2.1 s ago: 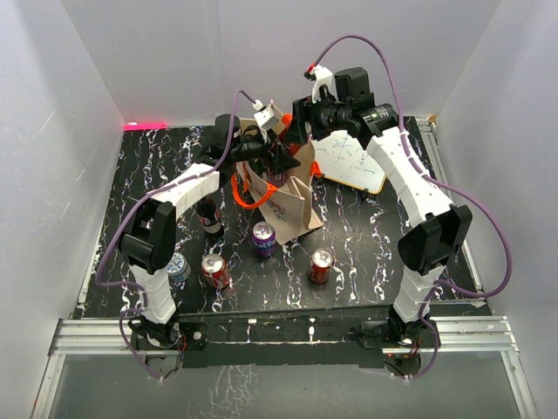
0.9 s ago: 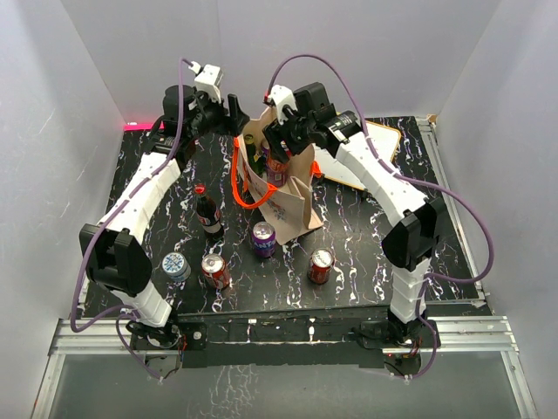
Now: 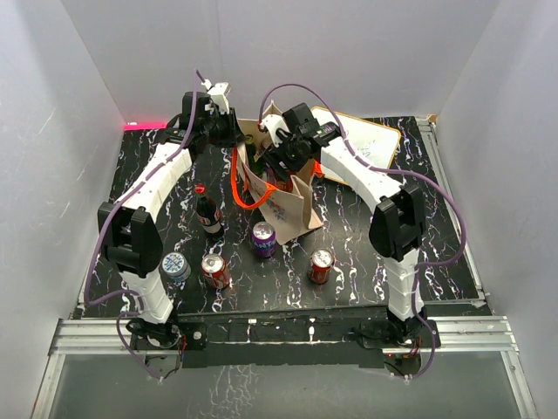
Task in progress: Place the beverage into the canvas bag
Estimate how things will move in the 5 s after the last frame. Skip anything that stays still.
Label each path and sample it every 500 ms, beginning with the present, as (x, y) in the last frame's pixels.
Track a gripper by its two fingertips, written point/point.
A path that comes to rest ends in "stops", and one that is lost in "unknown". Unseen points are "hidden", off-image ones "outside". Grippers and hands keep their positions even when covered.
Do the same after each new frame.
robot's right gripper: (278, 177)/(292, 162) (283, 190)/(295, 174) (283, 186)/(296, 171) (281, 187)/(294, 172) (280, 183)/(297, 166) (275, 166)/(294, 146) (273, 149)/(294, 129) (310, 171)/(332, 142) (331, 243)/(346, 216) (320, 264)/(330, 233) (319, 273)/(328, 243)

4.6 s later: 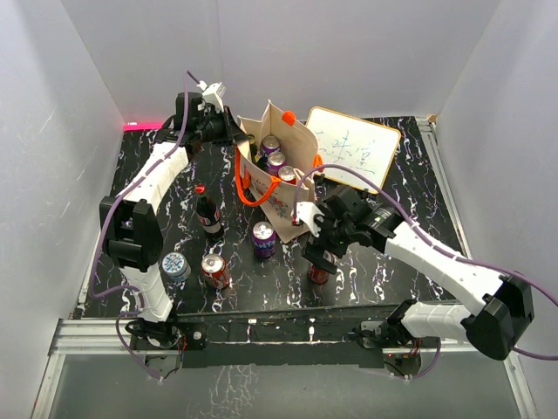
red cola can: (320, 266) (320, 266) (320, 266) (291, 212) (271, 167) (279, 155) (293, 158) (300, 162) (308, 162) (319, 162) (322, 160)
robot's left gripper: (246, 137)/(247, 137) (246, 137)/(247, 137) (246, 138)/(247, 138) (247, 138)/(248, 138) (247, 138)/(248, 138) (230, 118)/(247, 121) (259, 141)/(262, 154) (282, 166)/(279, 181) (287, 193)/(285, 199) (283, 195)/(283, 197) (278, 202)/(278, 203)
robot's right gripper: (316, 266)/(326, 236) (319, 274)/(327, 245) (317, 272)/(323, 251) (302, 234)/(310, 210) (268, 166)/(282, 144) (279, 152)/(297, 136) (295, 154)/(313, 141) (298, 160)/(316, 148) (299, 164)/(317, 152) (309, 164)/(324, 147) (320, 160)/(333, 141)

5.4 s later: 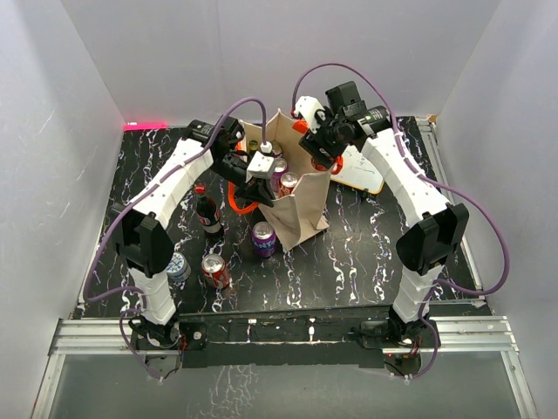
red cola can: (321, 161) (305, 171) (304, 179) (305, 191) (305, 198) (302, 199) (298, 199) hidden hidden hidden hidden
robot's left gripper: (276, 205)/(275, 207) (282, 200)/(281, 202) (284, 200)/(283, 202) (283, 201)/(282, 203) (283, 197)/(282, 198) (283, 197)/(282, 199) (280, 200)/(280, 202) (277, 203)/(277, 204) (275, 202)/(275, 204) stops
robot's right gripper: (319, 160)/(332, 141) (303, 172)/(315, 154) (305, 183)/(312, 162) (309, 198)/(311, 176) (312, 203)/(312, 181) (303, 205)/(308, 187) (297, 205)/(303, 188) (292, 209)/(300, 192) (298, 212)/(306, 195) (301, 215)/(309, 197) (303, 219)/(310, 201)

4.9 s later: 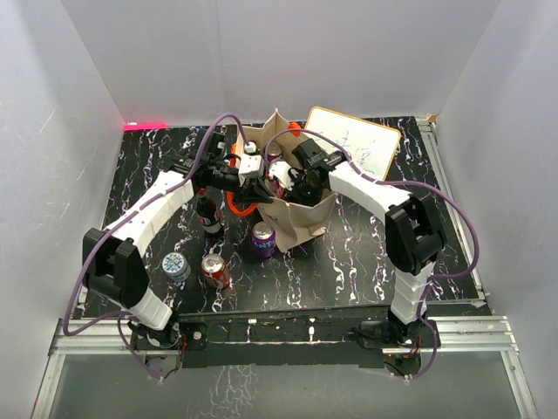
robot's left gripper: (273, 199)/(273, 201) (274, 199)/(274, 201) (274, 199)/(274, 200) (273, 198)/(273, 200) (273, 196)/(273, 198) (276, 191)/(275, 193) (278, 164)/(279, 190) (260, 158)/(264, 191) (245, 214)/(244, 241) (251, 229)/(251, 254) (258, 222)/(261, 249)
robot's right gripper: (302, 219)/(310, 201) (303, 219)/(310, 200) (305, 217)/(314, 194) (303, 211)/(312, 187) (297, 196)/(310, 172) (292, 173)/(309, 150) (285, 154)/(304, 130) (283, 145)/(305, 123) (284, 146)/(308, 126) (285, 138)/(311, 121) (292, 129)/(320, 112)

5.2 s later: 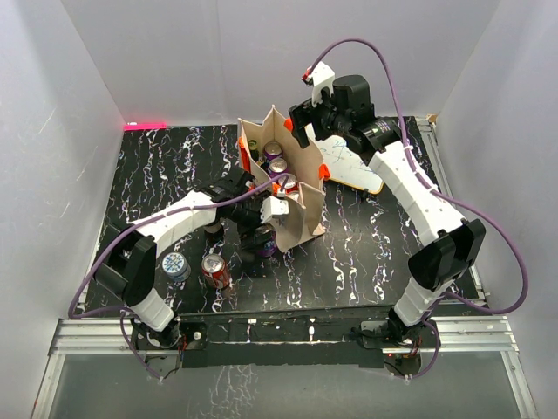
purple soda can: (263, 240) (263, 240) (261, 243) (261, 210) (278, 166) (275, 167) (267, 176) (264, 181) (267, 176) (269, 179) (269, 183)
robot's left gripper: (263, 223)/(264, 250) (266, 230)/(266, 251) (264, 234)/(263, 252) (257, 198)/(259, 221) (270, 141)/(280, 163) (272, 149)/(285, 164) (257, 166)/(269, 180) (253, 172)/(263, 187) (257, 163)/(268, 176) (256, 170)/(267, 182) (259, 175)/(268, 189)
robot's right gripper: (294, 131)/(322, 114) (296, 135)/(324, 118) (297, 140)/(324, 123) (295, 129)/(323, 113) (298, 129)/(326, 114) (339, 124)/(371, 117) (336, 127)/(365, 121) (326, 138)/(352, 132) (326, 125)/(351, 118) (327, 125)/(351, 117) (330, 128)/(354, 121)

